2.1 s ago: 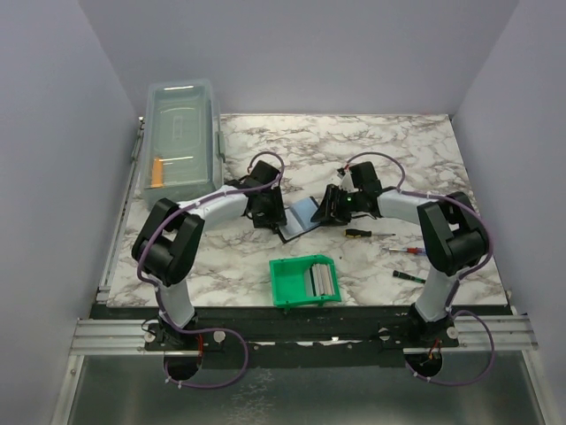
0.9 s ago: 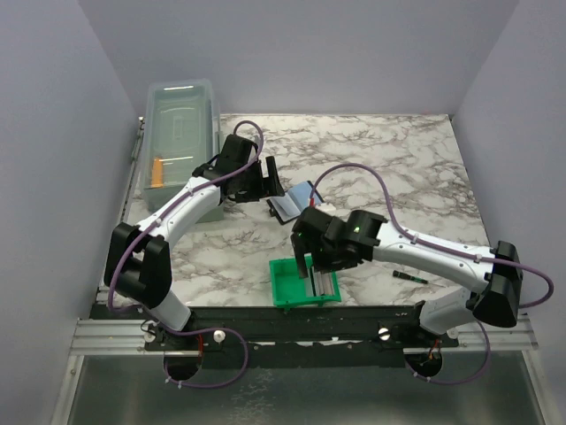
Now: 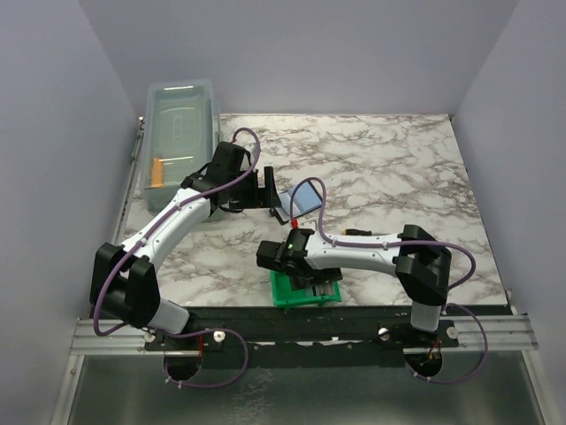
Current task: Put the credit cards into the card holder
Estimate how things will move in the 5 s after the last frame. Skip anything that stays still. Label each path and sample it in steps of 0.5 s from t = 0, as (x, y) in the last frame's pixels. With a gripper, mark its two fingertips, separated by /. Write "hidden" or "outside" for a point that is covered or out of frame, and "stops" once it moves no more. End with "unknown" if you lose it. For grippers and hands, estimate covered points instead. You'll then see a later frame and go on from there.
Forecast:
green plastic bin: (305, 281) (306, 281) (308, 279) (312, 279) (316, 279) stops
grey card with black stripe: (310, 282) (311, 282) (314, 281) (318, 280) (321, 280) (321, 272) (317, 251) (316, 194) (305, 188) (301, 192) (293, 202)
robot's left gripper: (256, 205)/(281, 204) (256, 207)/(281, 206) (256, 207)/(281, 206) (256, 207)/(281, 206) (257, 208)/(281, 207) (257, 208)/(281, 207) (263, 203)/(285, 199) (290, 196)/(300, 187) (299, 191)/(301, 188) (301, 187)/(301, 187) (291, 200)/(291, 200)
robot's right gripper: (309, 282)/(337, 277) (314, 278)/(336, 274) (319, 275)/(333, 272) (320, 274)/(326, 273) (320, 274)/(320, 274) (316, 271)/(316, 271) (319, 244)/(319, 244) (317, 190)/(317, 190) (309, 183)/(309, 183) (311, 175)/(320, 178) (310, 191)/(314, 192)

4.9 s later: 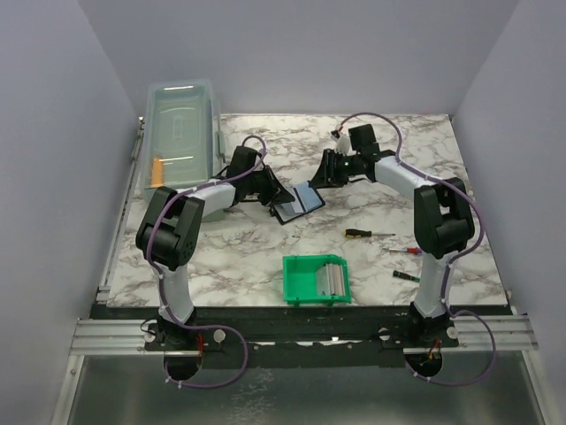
grey card with black stripe: (294, 201) (290, 204) (290, 204) (293, 206) (293, 204) (293, 201) (296, 199) (298, 198) (302, 197) (303, 197) (306, 196)
robot's right gripper: (310, 185)/(315, 187) (310, 195)/(310, 195) (309, 196)/(310, 196) (309, 196)/(310, 196) (309, 196)/(309, 196) (309, 196)/(309, 196) (309, 194)/(310, 195) (310, 195)/(311, 195) (311, 195)/(311, 195) (316, 194)/(318, 195) (317, 197)/(320, 199)

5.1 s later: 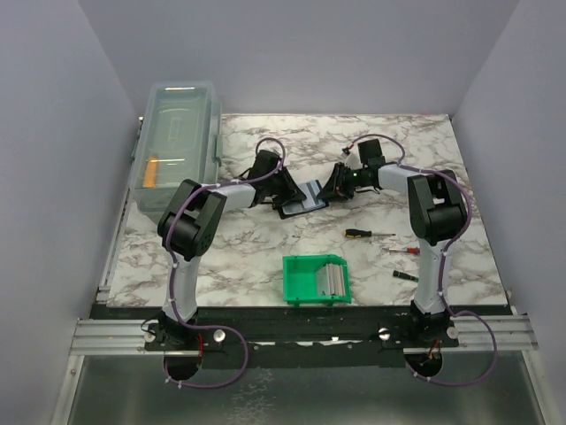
robot's left gripper: (301, 200)/(305, 197) (300, 195)/(302, 194) (302, 198)/(302, 198) (302, 198)/(302, 198) (298, 199)/(302, 197) (284, 184)/(294, 180) (292, 234)/(306, 230) (289, 238)/(304, 235) stops
robot's right gripper: (317, 197)/(320, 199) (320, 193)/(324, 196) (318, 193)/(323, 196) (316, 194)/(320, 197) (306, 194)/(310, 197) (280, 204)/(288, 207) (317, 235)/(339, 237) (324, 279)/(353, 279) (322, 278)/(351, 276) (331, 274)/(350, 273) (336, 273)/(343, 272)

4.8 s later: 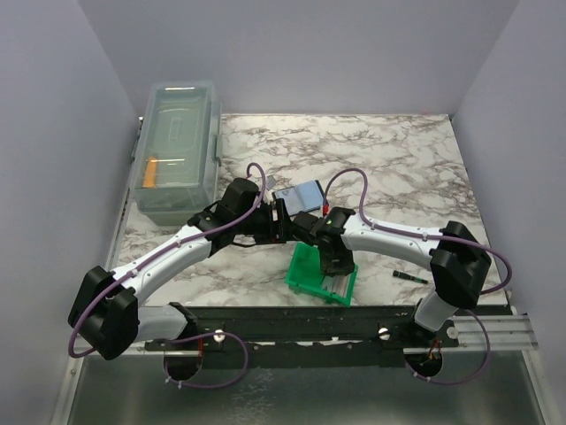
silver printed card: (328, 277) (329, 276) (330, 275) (330, 267) (328, 247) (330, 191) (322, 182) (315, 186) (311, 189) (308, 192) (306, 193)
robot's left gripper: (287, 240)/(302, 238) (287, 240)/(302, 238) (287, 240)/(302, 238) (287, 239)/(302, 237) (287, 219)/(302, 215) (289, 193)/(300, 188) (277, 203)/(292, 198) (272, 203)/(289, 198) (272, 203)/(283, 200) (272, 203)/(278, 202) (273, 203)/(277, 202)
robot's right gripper: (335, 273)/(345, 272) (336, 272)/(341, 271) (335, 268)/(335, 268) (333, 261)/(333, 261) (335, 232)/(335, 232) (337, 171)/(337, 171) (321, 173)/(321, 173) (318, 177)/(318, 177) (314, 182)/(314, 182) (311, 185)/(311, 185) (309, 184)/(309, 184)

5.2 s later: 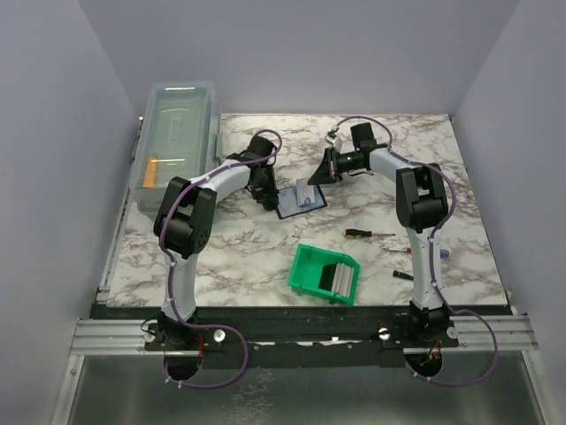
silver printed card: (305, 192) (304, 193) (303, 195) (298, 200) (295, 200) (292, 203) (291, 203) (289, 205) (288, 205) hidden hidden
black card: (327, 277) (318, 275) (310, 274) stops
robot's left gripper: (273, 203)/(277, 202) (273, 204)/(276, 203) (273, 204)/(276, 203) (273, 204)/(276, 203) (273, 204)/(276, 203) (273, 204)/(276, 203) (273, 204)/(276, 203) (273, 204)/(276, 203) (265, 208)/(279, 205) (289, 214)/(308, 214) (288, 225)/(308, 226)
robot's right gripper: (308, 184)/(308, 184) (310, 186)/(310, 186) (309, 188)/(309, 188) (302, 192)/(302, 192) (299, 192)/(299, 192) (289, 190)/(297, 194) (288, 193)/(295, 195) (287, 192)/(295, 196) (319, 200)/(340, 202) (330, 264)/(362, 269) (330, 273)/(360, 276)

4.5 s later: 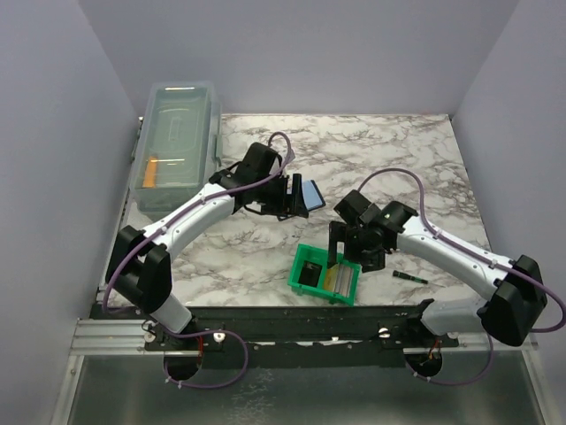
green plastic bin: (324, 274) (325, 274) (327, 274) (330, 274) (333, 274) (333, 274) (333, 274) (335, 274) (339, 275) stops
black card: (310, 274) (311, 274) (313, 273) (316, 271) (319, 270) (319, 270) (319, 270) (322, 270) (325, 269) stops
gold card: (331, 277) (331, 277) (334, 277) (336, 278) (339, 278) (339, 278) (339, 278) (341, 279) (344, 280) stops
robot's left gripper: (289, 214)/(308, 215) (288, 225)/(308, 226) stops
robot's right gripper: (330, 264)/(362, 269) (330, 273)/(360, 276) (340, 275)/(363, 277) (348, 274)/(358, 275) (351, 274)/(355, 275) (341, 269)/(360, 272) (335, 271)/(364, 275) (343, 277)/(368, 280) (352, 277)/(366, 278) (356, 276)/(357, 276) (348, 266)/(348, 266)

